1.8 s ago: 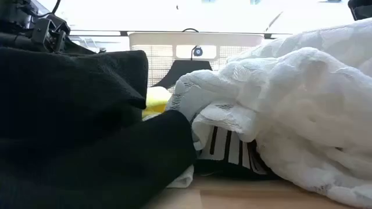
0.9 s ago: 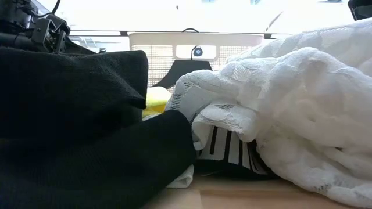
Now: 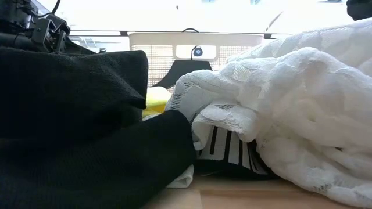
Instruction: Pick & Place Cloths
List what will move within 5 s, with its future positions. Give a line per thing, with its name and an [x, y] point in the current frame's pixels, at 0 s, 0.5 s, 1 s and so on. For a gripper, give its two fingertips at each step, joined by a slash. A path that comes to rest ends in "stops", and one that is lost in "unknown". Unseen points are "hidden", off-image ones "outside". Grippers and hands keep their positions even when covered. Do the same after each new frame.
robot's right gripper: [342, 17]/[306, 37] [334, 18]/[302, 38] outside/[307, 5] outside outside outside outside outside/[265, 18] outside/[299, 33] [309, 37]/[332, 63] [301, 85]/[328, 96]

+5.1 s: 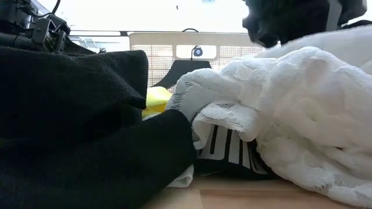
white lace garment: [292, 109] [295, 113] [295, 111] [289, 93] [251, 63] [222, 25] [223, 9] [215, 15] [201, 30] [187, 51] [192, 66]
robot's right gripper: [303, 97]/[329, 104] [298, 110]/[312, 111] [311, 99]/[311, 99] outside outside outside outside outside outside outside [202, 22]/[202, 22]

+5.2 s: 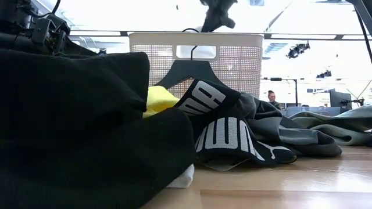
white lace garment: [195, 71] [195, 77] [195, 79] stops
robot's right gripper: [203, 36]/[204, 36] [203, 66]/[203, 66] [195, 80]/[195, 80] [195, 93]/[195, 93] [195, 93]/[198, 95] [191, 61]/[198, 70] [216, 28]/[222, 39] [259, 40]/[269, 50] [301, 38]/[313, 44] [347, 74]/[358, 72] [348, 101]/[359, 97]

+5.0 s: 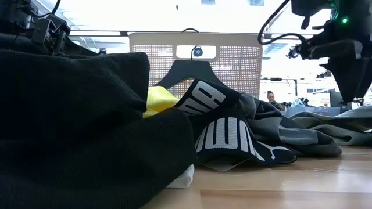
gray-green sock: [341, 127] [341, 127] [341, 127] [334, 113] [327, 100] [321, 87] [310, 78] [297, 64] [274, 28] [263, 7] [248, 4]
robot's left gripper: [101, 55]/[98, 46] [102, 55]/[98, 46] [101, 55]/[98, 46] [101, 55]/[98, 46] [101, 55]/[98, 46] [101, 55]/[98, 46] [101, 55]/[98, 46] [101, 55]/[98, 46] [101, 55]/[99, 46] [100, 57]/[98, 41] [100, 38]/[95, 20]
robot's right gripper: [348, 101]/[359, 97] [352, 117]/[364, 112] [359, 116]/[366, 112] [363, 114]/[363, 114] [333, 76]/[333, 76] [302, 38]/[302, 38] [293, 27]/[294, 27] [293, 4]/[293, 4] outside outside outside

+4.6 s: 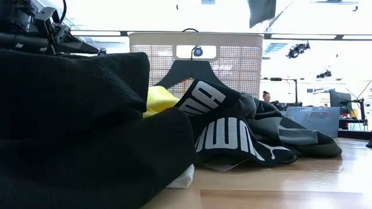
gray-green sock: [262, 5] [245, 4] [227, 4] [216, 4] [218, 5] [216, 5] [208, 6] [194, 8] [189, 8] [199, 8] [167, 5]
robot's left gripper: [100, 56]/[98, 41] [101, 30]/[95, 12] outside outside outside outside outside outside outside outside outside

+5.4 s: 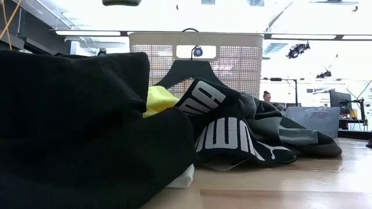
gray-green sock: [121, 1] [108, 15] [94, 29] [99, 47] [115, 36] [135, 14] [141, 6] [144, 4] [149, 4] [155, 5] [165, 4]
robot's left gripper: outside outside outside [117, 19]/[117, 19] [129, 10]/[129, 10] outside outside outside outside outside outside

